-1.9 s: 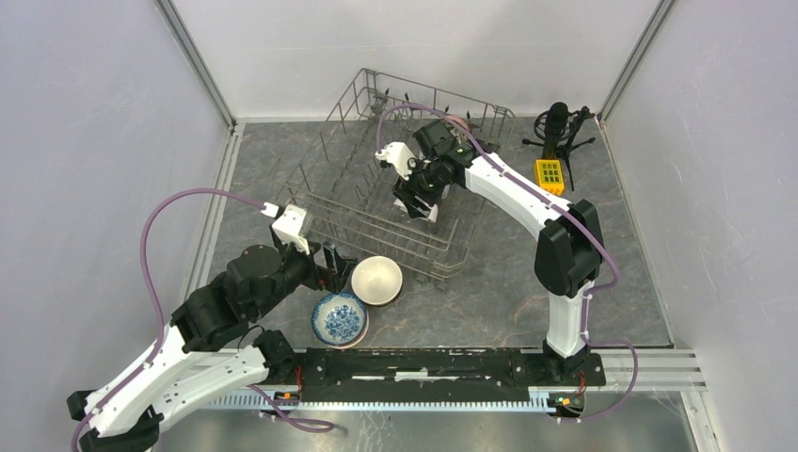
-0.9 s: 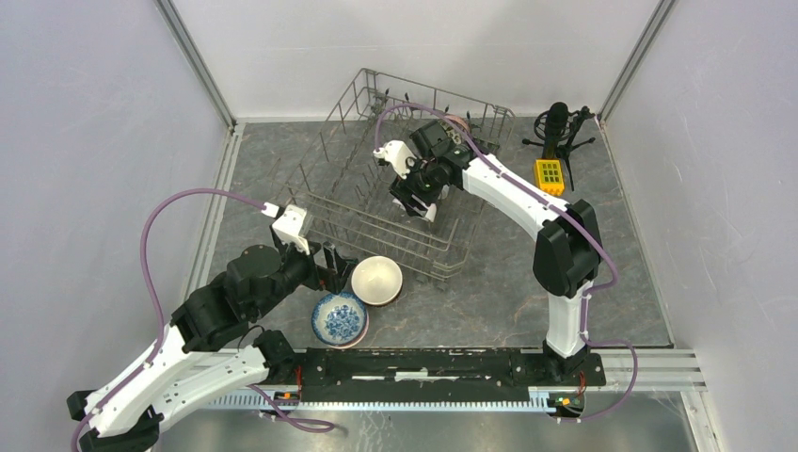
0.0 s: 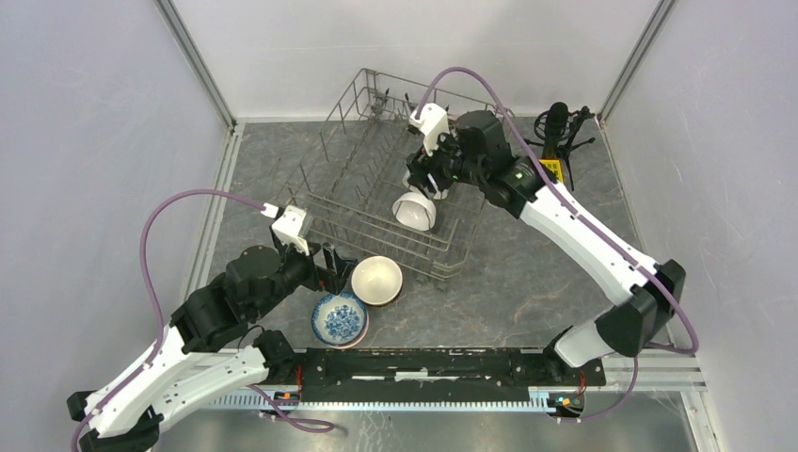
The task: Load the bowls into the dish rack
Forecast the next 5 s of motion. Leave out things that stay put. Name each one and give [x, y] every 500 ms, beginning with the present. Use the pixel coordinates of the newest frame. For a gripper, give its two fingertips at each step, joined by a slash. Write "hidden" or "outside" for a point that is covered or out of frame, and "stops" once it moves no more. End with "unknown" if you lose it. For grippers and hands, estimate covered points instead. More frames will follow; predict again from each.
cream bowl: [377, 280] [377, 280] [377, 280] [377, 280] [377, 280] [377, 280] [378, 280] [381, 283] [384, 288] [390, 291] [401, 296]
robot's left gripper: [322, 245]/[356, 259] [319, 244]/[354, 257] [320, 246]/[356, 258] [338, 262]/[371, 272] [336, 279]/[365, 283] [346, 274]/[364, 275] [358, 277]/[362, 278] [360, 279]/[364, 280] [363, 281]/[367, 282] [371, 281]/[375, 282] [389, 287]/[392, 289]
robot's right gripper: [409, 179]/[426, 158] [397, 217]/[411, 195] [439, 226]/[457, 204] [460, 245]/[479, 224] [458, 253]/[476, 232] [456, 263]/[472, 242] stops

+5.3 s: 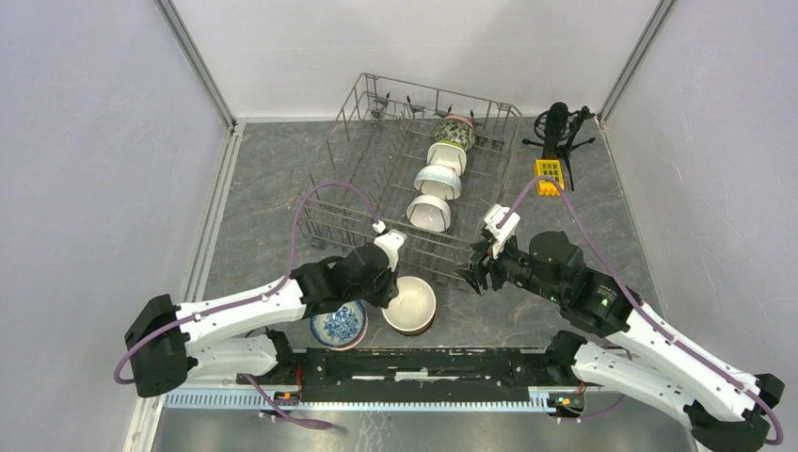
cream bowl: [409, 303] [412, 313] [415, 318] stops
wire dish rack: [409, 176] [409, 176] [409, 176] [409, 176] [409, 176] [408, 176] [401, 178] [393, 176] stops
white bowl: [428, 214] [428, 214] [428, 214] [428, 214] [428, 214] [427, 214] [418, 215] [408, 214] hidden [387, 217] [387, 217]
pale blue bowl: [436, 182] [436, 182] [436, 182] [436, 182] [436, 182] [436, 183] [432, 185] [421, 184] [405, 189] stops
green and white bowl: [446, 159] [446, 159] [446, 159] [446, 159] [446, 159] [447, 159] [446, 162] [438, 164] [428, 169] stops
pink patterned bowl: [455, 132] [455, 132] [455, 132] [455, 132] [455, 132] [456, 133] [458, 137] [454, 140] [445, 147] stops
robot's left gripper: [394, 290]/[397, 292] [396, 296]/[398, 298] [400, 302]/[403, 304] [395, 297]/[408, 306] [384, 279]/[410, 296] [363, 266]/[395, 285] [338, 260]/[372, 277] [329, 261]/[363, 278] [314, 260]/[350, 276] [312, 255]/[350, 268] [329, 229]/[367, 238]
robot's right gripper: [454, 267]/[469, 247] [455, 268]/[470, 248] [457, 267]/[475, 245] [453, 247]/[473, 222] [439, 245]/[455, 223] [435, 235]/[438, 229] [416, 236]/[416, 236] [389, 231]/[389, 231] [357, 232]/[361, 228] [387, 200]/[411, 183] [456, 183]/[490, 170]

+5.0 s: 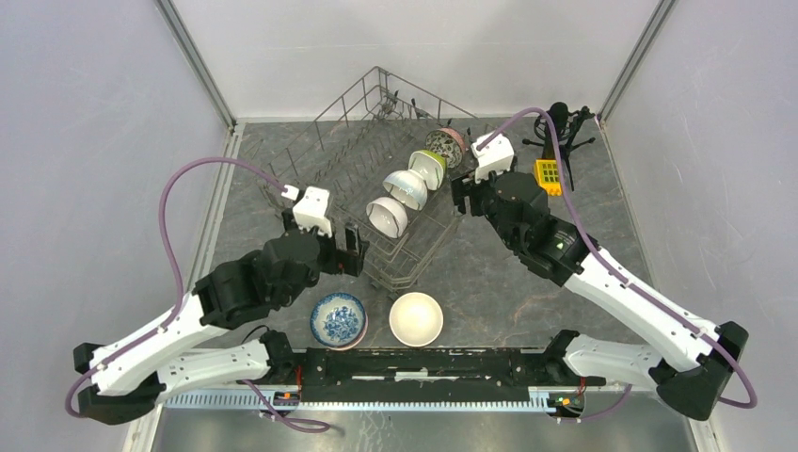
wire dish rack: [387, 176] [387, 176] [387, 176] [387, 176] [388, 176] [396, 179] [401, 179] [403, 179] [405, 178] stops
green and white bowl: [428, 169] [428, 169] [428, 169] [428, 169] [431, 170] [440, 177] [442, 181] [440, 182] [440, 181] [447, 179] [450, 179]
pink patterned bowl: [445, 147] [445, 147] [445, 147] [445, 147] [447, 149] [460, 156] [465, 161] [464, 164] [465, 165] [472, 163] [475, 162]
robot's left gripper: [327, 232]/[366, 241] [332, 221]/[369, 224] [334, 220]/[368, 222] [337, 222]/[365, 223] [341, 224]/[364, 225] [342, 223]/[363, 224] [327, 216]/[346, 216] [317, 206]/[334, 204] [316, 201]/[333, 200] [325, 197]/[341, 196] [327, 197]/[343, 196]
robot's right gripper: [452, 182]/[486, 169] [465, 184]/[498, 175] [458, 187]/[480, 184] [466, 182]/[470, 182] [473, 185]/[475, 185] [479, 196]/[482, 197] [471, 203]/[475, 204] [459, 208]/[463, 209] [451, 207]/[463, 208] [441, 225]/[466, 217] [445, 258]/[462, 241]

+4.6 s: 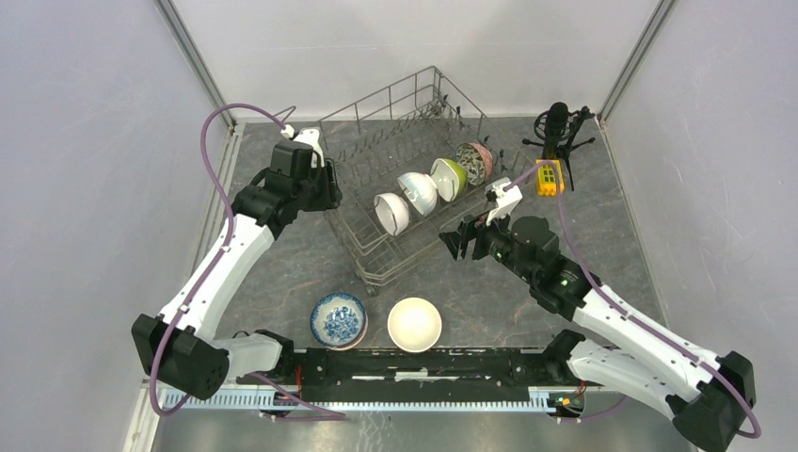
cream bowl: [414, 325] [414, 325] [414, 325] [414, 325] [413, 325] [413, 326] [418, 313] [421, 286] [421, 229] [419, 180] [399, 155]
robot's left gripper: [326, 197]/[342, 196] [329, 197]/[345, 197] [332, 205]/[358, 205] [310, 220]/[341, 222] [304, 222]/[336, 222] [303, 222]/[335, 222] [306, 222]/[338, 224] [301, 222]/[333, 225] [295, 226]/[328, 231] [307, 241]/[339, 248] [315, 253]/[345, 261]
robot's right gripper: [441, 232]/[465, 221] [444, 275]/[457, 259] [436, 310]/[447, 295] [428, 313]/[436, 302] [427, 305]/[428, 304] [428, 303]/[428, 303] [434, 297]/[434, 297] [444, 256]/[444, 256] [462, 201]/[462, 201] [440, 153]/[440, 153] [415, 131]/[415, 131]

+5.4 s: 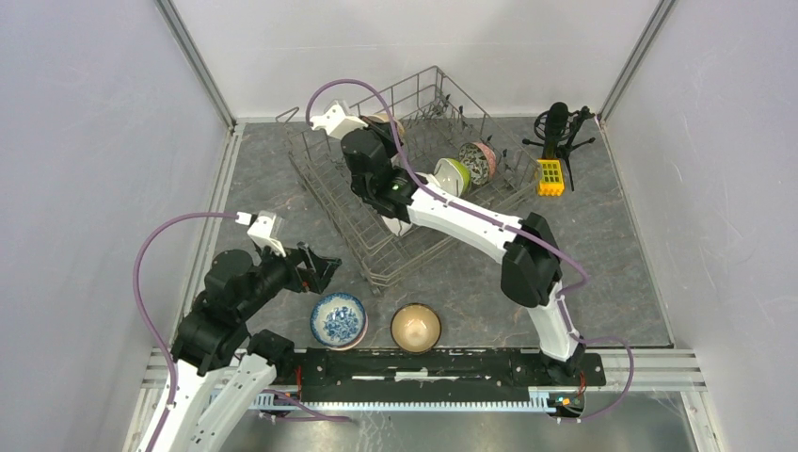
cream bowl: [382, 132] [375, 135] [368, 138] [363, 137] [359, 135] stops
robot's right gripper: [395, 120]/[395, 120] [383, 123]/[383, 123] [375, 126]/[375, 126] [371, 123]/[371, 123] [368, 122]/[368, 122] [368, 120]/[368, 120] [365, 121]/[365, 121] [362, 122]/[362, 122] [364, 122]/[364, 122] stops

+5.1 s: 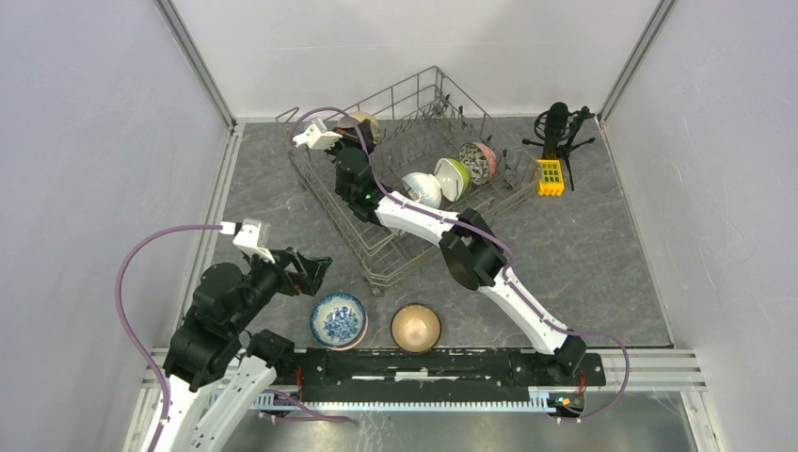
cream bowl: [358, 130] [355, 130] [355, 131] [355, 134] [355, 138] [355, 139] [356, 137] [380, 122] [392, 141] [395, 184] [397, 212]
robot's left gripper: [297, 251]/[329, 257] [297, 251]/[329, 257] [297, 251]/[329, 258] [296, 251]/[328, 258] [295, 251]/[328, 258] [296, 251]/[328, 258] [297, 251]/[329, 258] [300, 250]/[333, 256] [301, 232]/[334, 237] [320, 217]/[349, 224] [321, 207]/[349, 216]
robot's right gripper: [367, 117]/[367, 117] [363, 118]/[363, 118] [362, 121]/[362, 121] [364, 126]/[364, 125] [363, 131]/[365, 128] [363, 130]/[363, 130] [365, 129]/[365, 129] [394, 113]/[394, 113] [439, 132]/[439, 132] [451, 157]/[451, 157] [412, 198]/[412, 198]

